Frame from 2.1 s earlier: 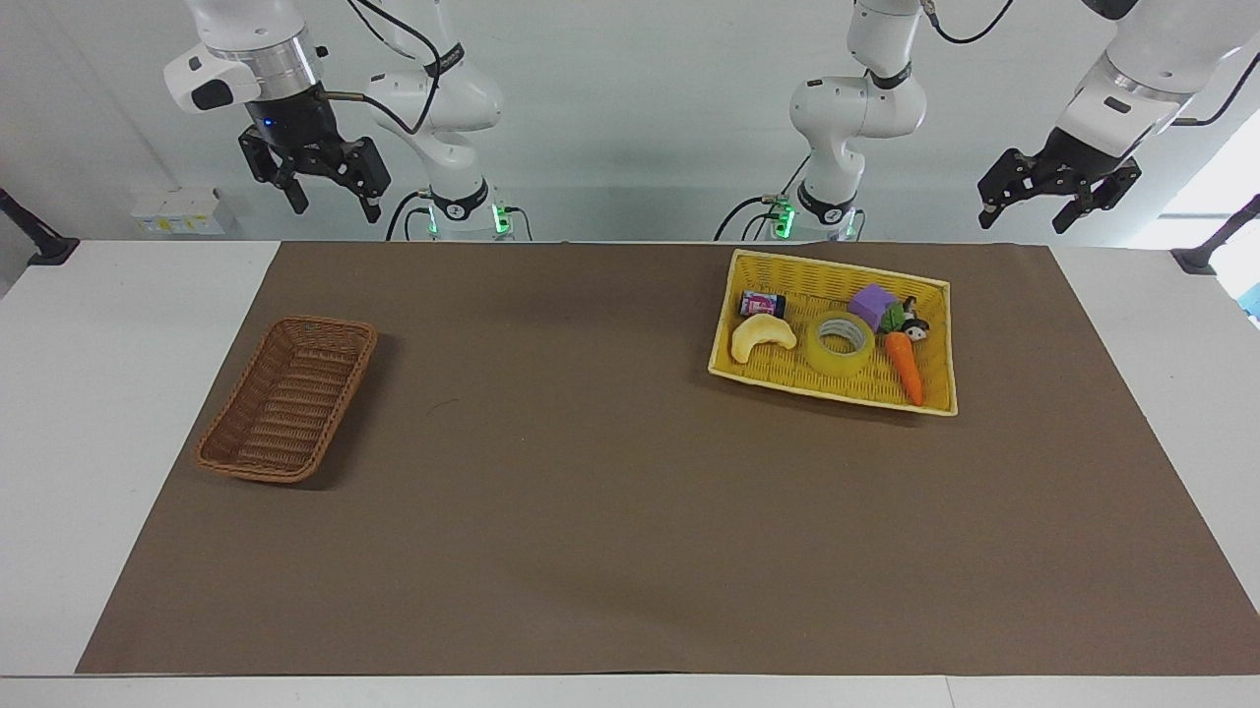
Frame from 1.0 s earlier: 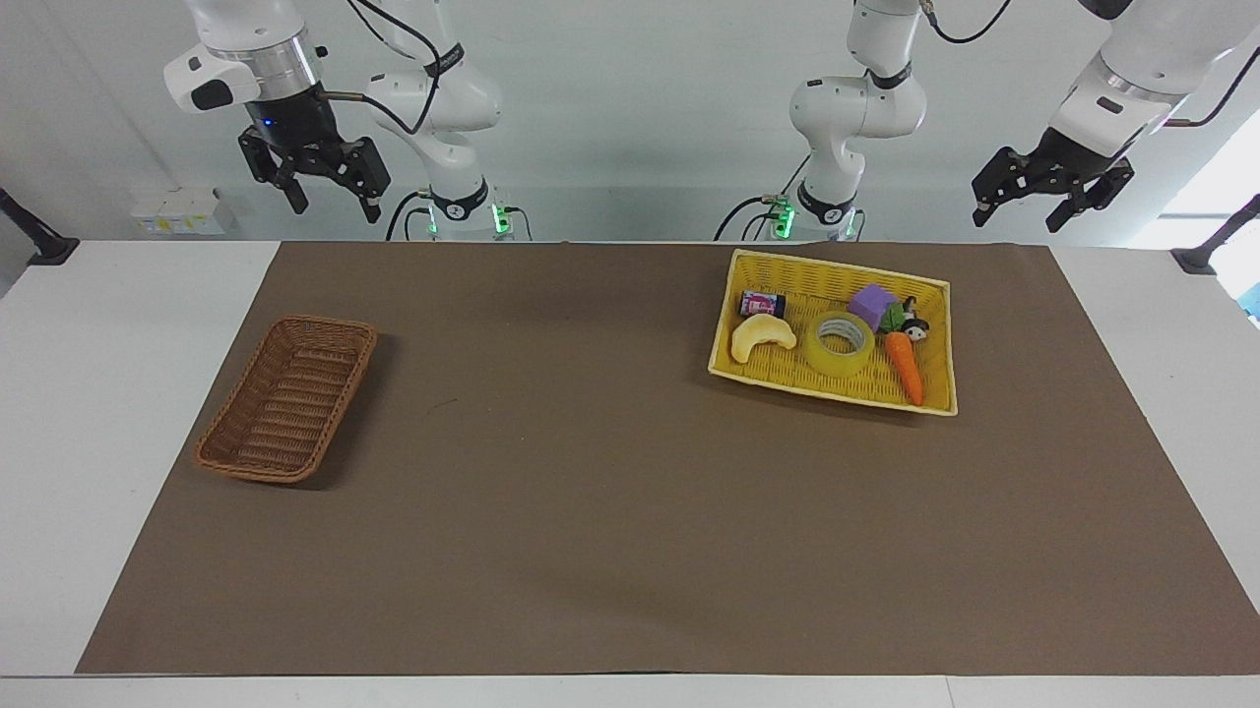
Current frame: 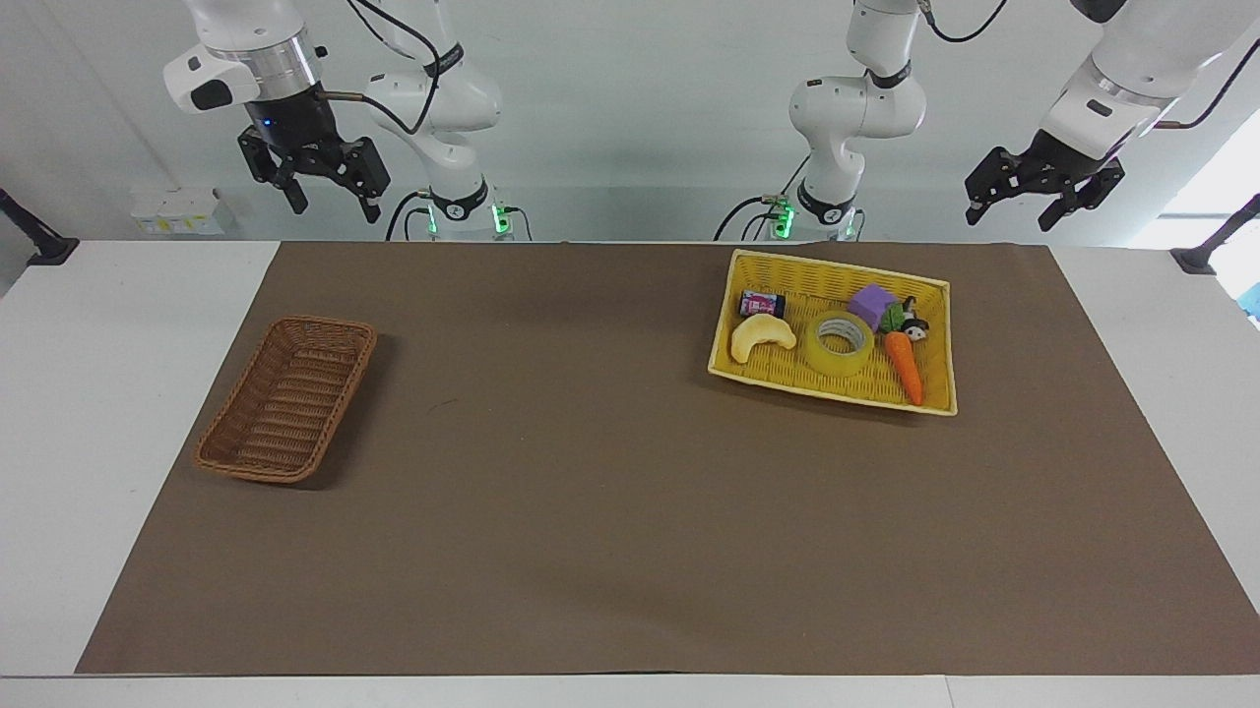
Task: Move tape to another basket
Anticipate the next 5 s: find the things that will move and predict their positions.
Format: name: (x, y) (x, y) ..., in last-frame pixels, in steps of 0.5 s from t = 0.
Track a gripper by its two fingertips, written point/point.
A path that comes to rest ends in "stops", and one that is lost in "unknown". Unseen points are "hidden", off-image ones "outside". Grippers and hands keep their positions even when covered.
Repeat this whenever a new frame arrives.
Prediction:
robot's left gripper: (975, 219)/(1043, 224) (971, 218)/(1039, 224) (960, 216)/(1028, 223) (942, 215)/(1010, 223) (933, 233)/(999, 241) (904, 295)/(965, 303) (878, 330)/(933, 338) (844, 344)/(894, 353) (850, 352)/(869, 355) (859, 344)/(871, 346) (858, 330)/(872, 330)
robot's right gripper: (305, 209)/(372, 218) (305, 209)/(372, 218) (302, 209)/(369, 218) (296, 208)/(363, 217) (299, 223)/(369, 227) (292, 236)/(362, 241) (295, 229)/(365, 235) (282, 228)/(351, 235) stops

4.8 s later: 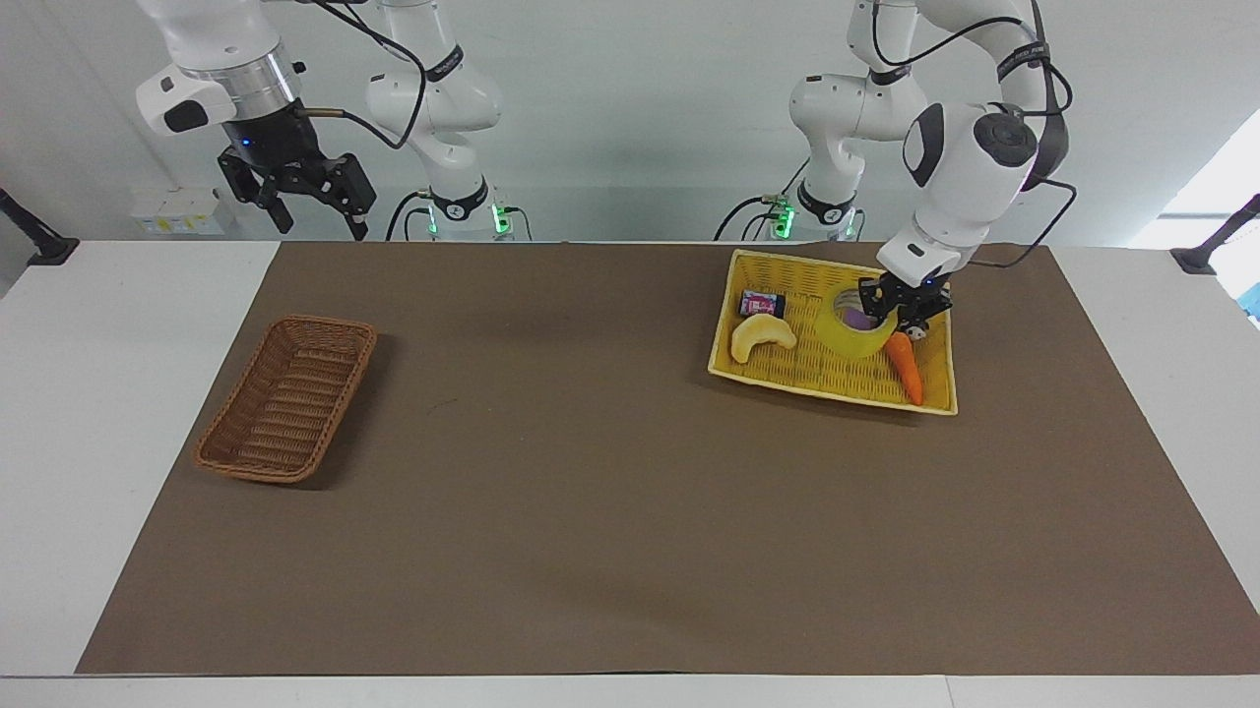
yellow tape roll: (856, 321) (780, 326) (700, 293) (634, 255) (588, 227) (575, 220) (567, 219) (554, 213) (543, 211) (526, 208) (451, 227)
robot's left gripper: (875, 332)/(888, 334) (800, 334)/(813, 334) (721, 308)/(734, 310) (650, 266)/(662, 268) (598, 237)/(610, 240) (589, 233)/(600, 236) (582, 235)/(593, 238) (566, 227)/(577, 232) (554, 224)/(565, 229) (545, 207)/(581, 220) (563, 200)/(591, 211)
robot's right gripper: (291, 228)/(360, 235) (279, 228)/(348, 235) (263, 227)/(330, 236) (266, 227)/(333, 236) (304, 229)/(374, 229) (435, 220)/(492, 202) (490, 215)/(539, 188) (502, 218)/(548, 190) (523, 211)/(546, 197) (522, 212)/(523, 212) (444, 233)/(444, 233)

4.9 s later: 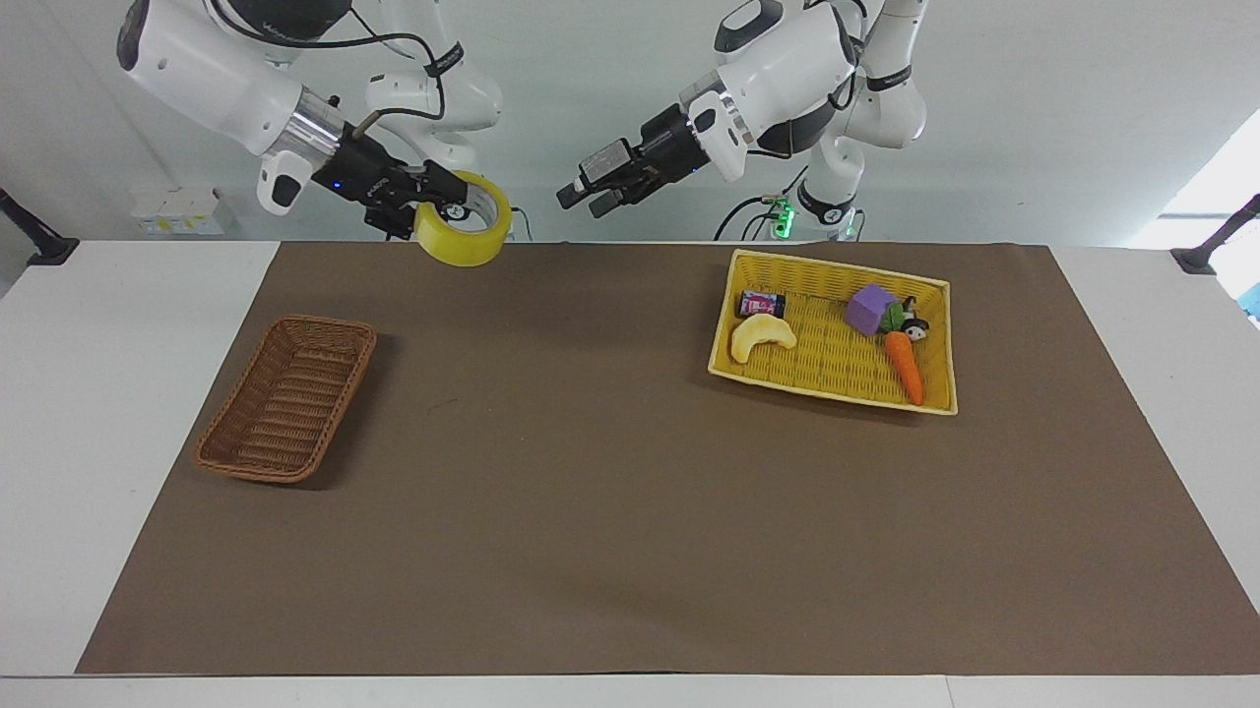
yellow tape roll: (463, 218) (349, 303) (295, 359) (290, 377) (291, 383) (283, 391) stops
robot's left gripper: (563, 201)/(591, 211) (597, 233)/(640, 245) (735, 303)/(785, 309) (857, 324)/(919, 330) (934, 280)/(1002, 285) (948, 257)/(1019, 261) (955, 247)/(1027, 250) stops
robot's right gripper: (457, 229)/(457, 229) (328, 291)/(328, 291) (290, 374)/(290, 374) (284, 382)/(287, 381) (284, 390)/(301, 383) (250, 402)/(283, 384) (194, 406)/(241, 390) (210, 356)/(275, 353) (284, 296)/(351, 299) (293, 232)/(362, 237) (294, 232)/(363, 235)

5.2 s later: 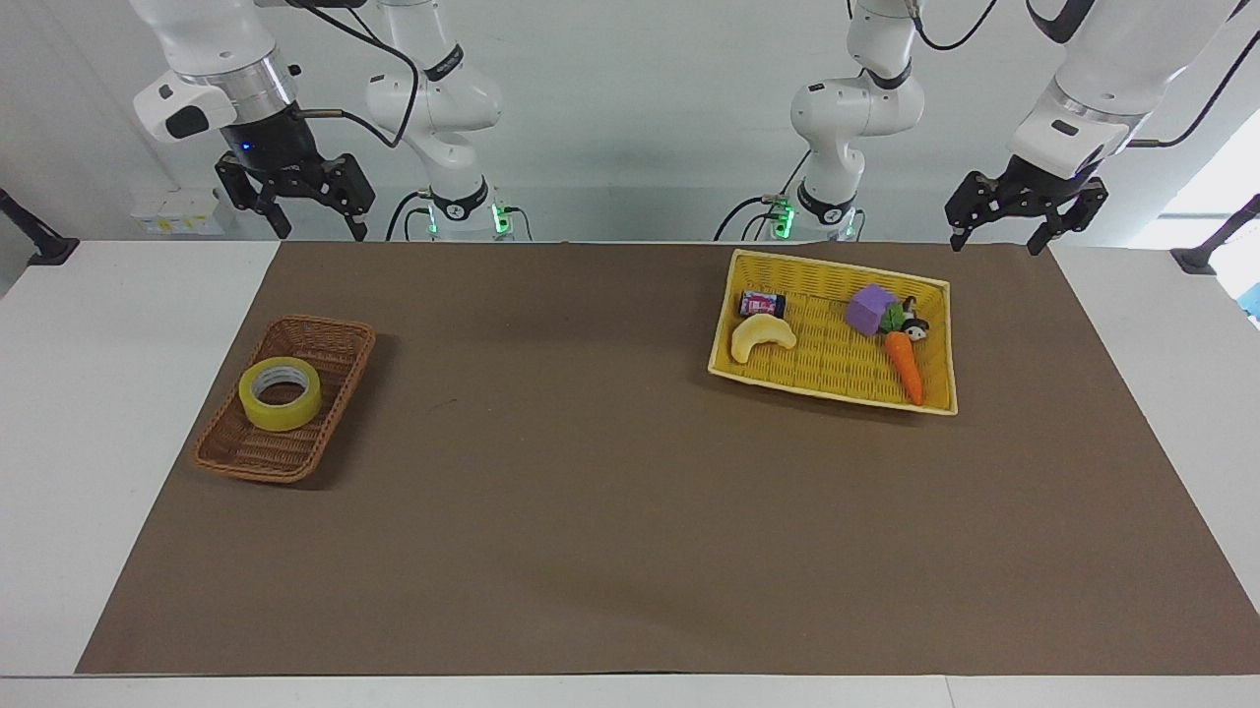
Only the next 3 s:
robot's right gripper: (289, 233)/(359, 236) (272, 218)/(344, 221) (277, 218)/(349, 221) (281, 219)/(352, 223) (280, 220)/(351, 224) (270, 207)/(345, 211) (283, 207)/(356, 209)

